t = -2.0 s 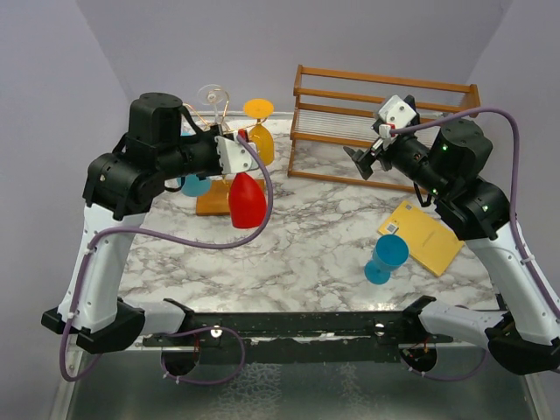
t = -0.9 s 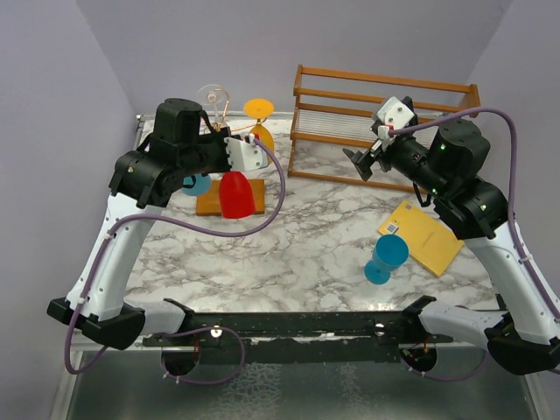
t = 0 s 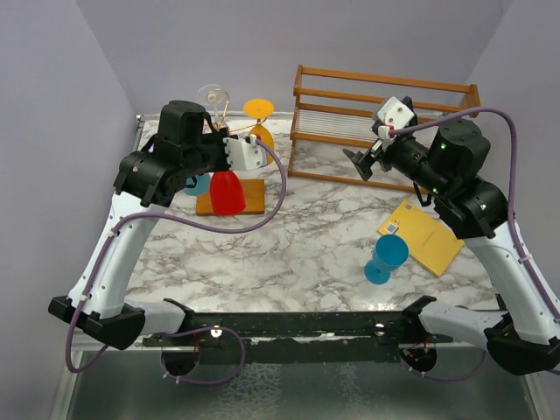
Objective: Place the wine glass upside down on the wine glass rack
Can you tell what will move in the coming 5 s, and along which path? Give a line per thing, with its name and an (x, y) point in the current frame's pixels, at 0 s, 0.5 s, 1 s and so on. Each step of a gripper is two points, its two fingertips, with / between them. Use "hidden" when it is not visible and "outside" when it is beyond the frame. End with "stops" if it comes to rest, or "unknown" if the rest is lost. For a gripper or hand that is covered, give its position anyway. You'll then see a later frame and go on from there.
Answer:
red wine glass: (225, 180) (222, 180) (220, 180) (215, 183) (215, 187) (218, 191) (223, 192) (224, 190) (223, 183) stops
robot's left gripper: (223, 145)/(223, 146) (220, 146)/(220, 147) (216, 145)/(216, 146) (212, 147)/(212, 148) (211, 151)/(211, 152) (217, 156)/(217, 157) (223, 158)/(224, 159) (225, 160)/(225, 163) (228, 165)/(228, 173) (233, 162)/(233, 186) (231, 114)/(250, 156)
robot's right gripper: (344, 148)/(374, 113) (345, 148)/(374, 114) (345, 148)/(374, 114) (345, 148)/(374, 114) (345, 148)/(374, 114) (346, 148)/(375, 113) (349, 150)/(379, 114) (350, 154)/(379, 120) (353, 154)/(382, 121) (360, 158)/(389, 126) (378, 182)/(405, 152)

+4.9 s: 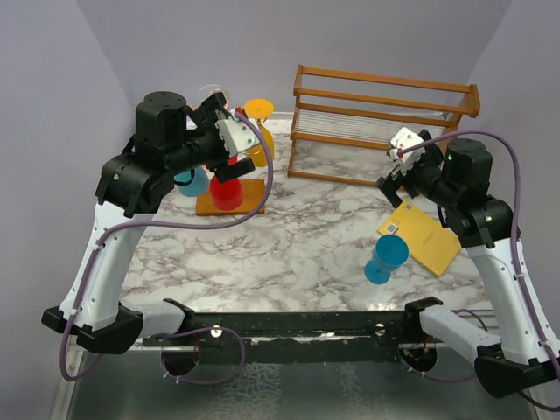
blue wine glass: (386, 259) (386, 259) (383, 251) (380, 244) (373, 217) (363, 159) (349, 133) (342, 131) (339, 132) stops
robot's left gripper: (232, 115)/(250, 157) (209, 91)/(239, 127) (211, 95)/(239, 130) (212, 96)/(240, 132) (212, 95)/(241, 130) (225, 78)/(260, 106) (262, 87)/(290, 105) (281, 103)/(302, 114) (287, 115)/(302, 122) (296, 125)/(304, 127) (302, 126)/(303, 126)
robot's right gripper: (378, 182)/(406, 151) (382, 231)/(401, 203) (391, 245)/(401, 230) (390, 243)/(392, 241) (381, 200)/(382, 198) (380, 139)/(382, 137) (370, 112)/(371, 111) (363, 115)/(365, 114) stops

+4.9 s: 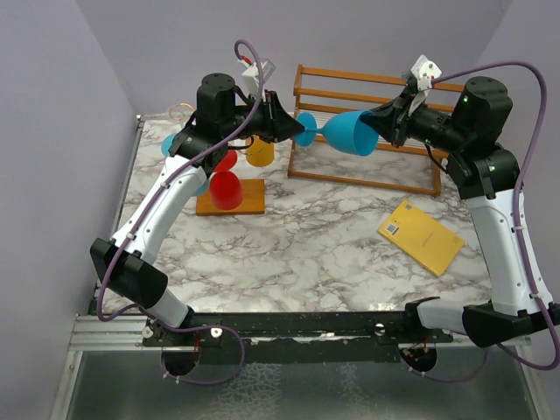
blue wine glass: (339, 132) (329, 129) (320, 125) (309, 120) (301, 131) (295, 155) (286, 156) (279, 152) (271, 151) (265, 152) (259, 156)
robot's left gripper: (301, 126)/(303, 127) (300, 124)/(301, 125) (284, 117)/(285, 117) (269, 101)/(269, 101) (269, 99)/(269, 100) (275, 125)/(276, 125) (273, 123)/(274, 124) (266, 120)/(266, 121) (258, 121)/(259, 122) (251, 118)/(251, 118) (248, 123)/(249, 124)
robot's right gripper: (361, 115)/(362, 114) (358, 121)/(362, 116) (353, 135)/(375, 106) (358, 134)/(385, 102) (362, 152)/(390, 126) (356, 160)/(384, 137) stops

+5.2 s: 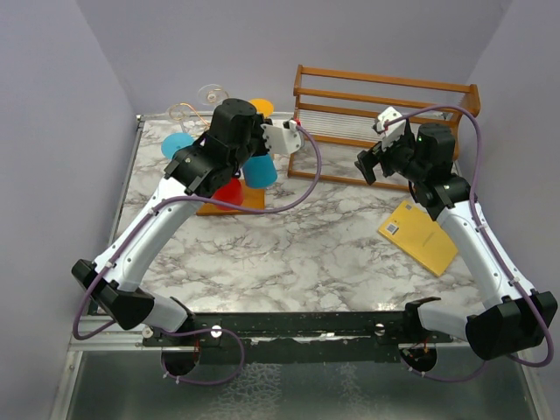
blue wine glass: (256, 157) (254, 164) (253, 169) (252, 173) (253, 175) (257, 174) (260, 174) (258, 172) (260, 172) (259, 164) (259, 164)
robot's left gripper: (247, 125)/(247, 126) (245, 134)/(245, 134) (247, 138)/(247, 138) (248, 141)/(248, 142) (251, 145)/(251, 146) (253, 143)/(253, 144) (257, 144)/(258, 145) (260, 142)/(260, 148) (264, 146)/(265, 154) (270, 139)/(274, 165) (260, 111)/(278, 149)

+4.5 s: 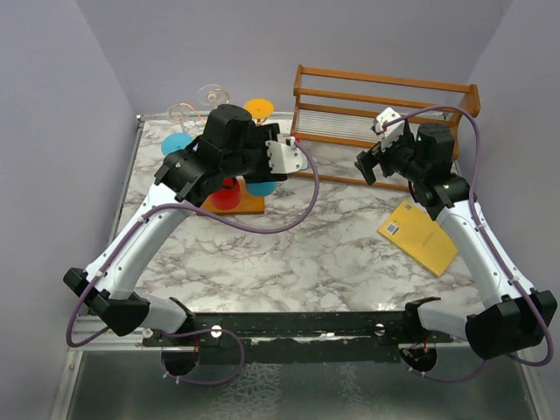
robot's left gripper: (270, 139)/(274, 165) (260, 110)/(278, 148) (192, 78)/(231, 101) (168, 105)/(209, 121) (144, 122)/(189, 131) (128, 136)/(174, 140) (128, 139)/(174, 143) stops
robot's right gripper: (356, 162)/(383, 139) (358, 161)/(385, 138) (366, 150)/(398, 135) (366, 139)/(400, 120) (380, 133)/(417, 115) (394, 140)/(435, 123) (407, 146)/(451, 132) (412, 148)/(456, 135) (409, 150)/(452, 136) stops

